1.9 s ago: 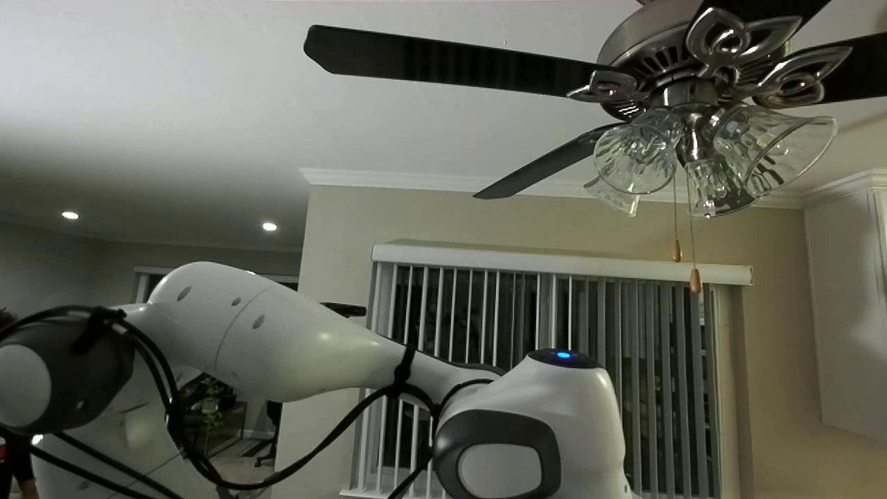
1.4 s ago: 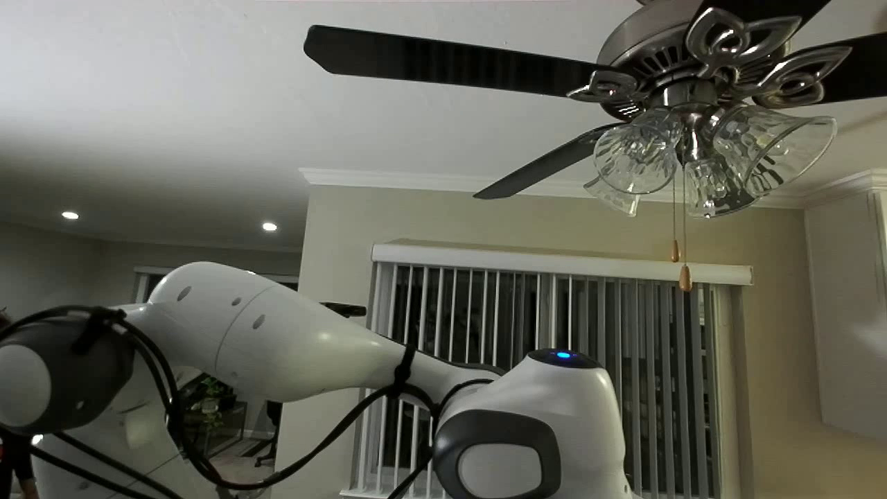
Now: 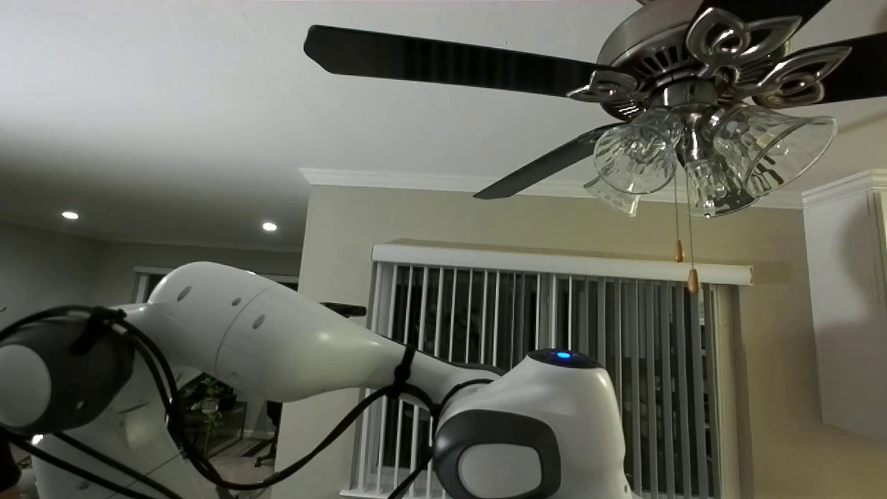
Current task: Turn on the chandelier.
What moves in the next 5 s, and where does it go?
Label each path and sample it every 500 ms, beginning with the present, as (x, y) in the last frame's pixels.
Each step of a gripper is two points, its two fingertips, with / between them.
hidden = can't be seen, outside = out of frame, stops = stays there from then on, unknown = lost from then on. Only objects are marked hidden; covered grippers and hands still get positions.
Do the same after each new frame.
gripper: outside outside outside/(493, 497) (515, 409)/(489, 396) (551, 349)/(529, 343) (598, 305)/(579, 303) (612, 306)/(594, 305) (611, 305)/(593, 304) (595, 277)/(578, 282) (645, 277)/(627, 285) (672, 246)/(655, 260)

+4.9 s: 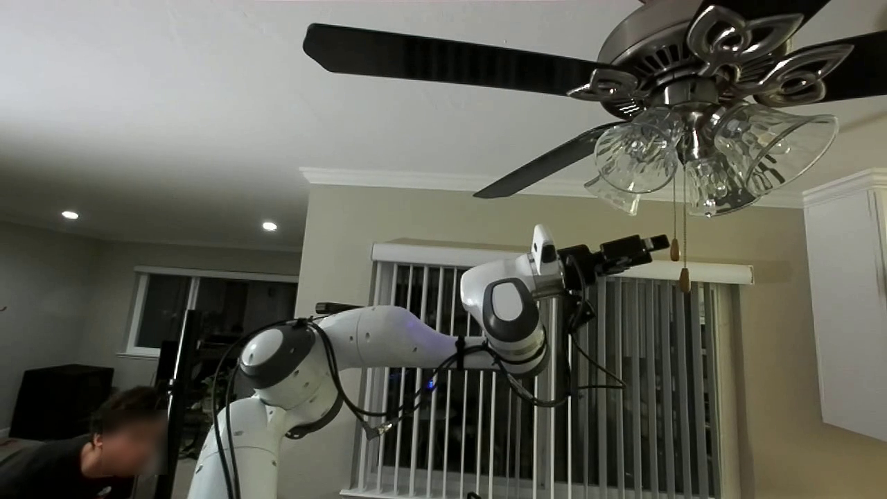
gripper: (668, 243)/(652, 256) (695, 260)/(677, 273) (706, 264)/(693, 272) (707, 266)/(695, 273) (698, 267)/(679, 280) (700, 270)/(688, 278) (698, 273)/(689, 278) (697, 275)/(690, 279) (689, 280)/(689, 281) (695, 279)/(691, 281) (698, 280)/(681, 288)

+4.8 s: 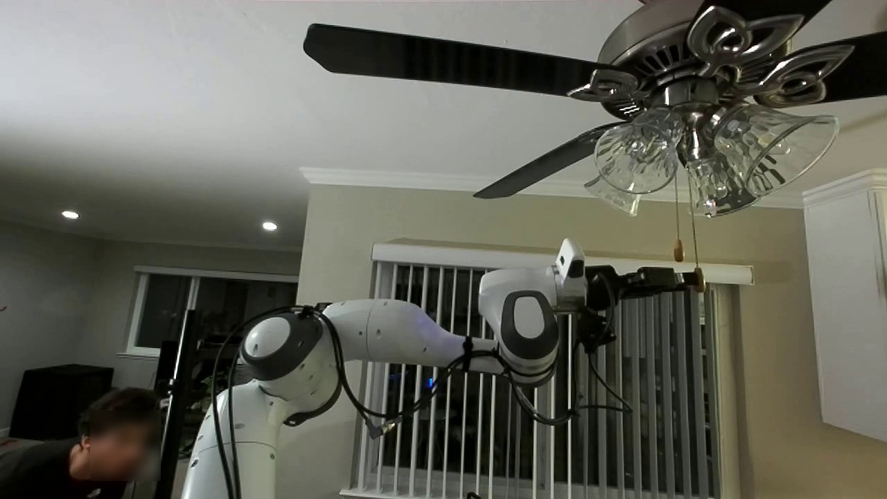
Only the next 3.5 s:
wooden pull-chain knob: (699, 279) (684, 279) (688, 280) (700, 284) hidden hidden hidden (683, 259)
gripper: (697, 279)/(685, 284) (697, 281)/(681, 289) (694, 283)/(689, 285) (703, 291)/(698, 293) (711, 291)/(706, 294) (706, 313)/(690, 320) (704, 326)/(678, 335) (707, 329)/(681, 337)

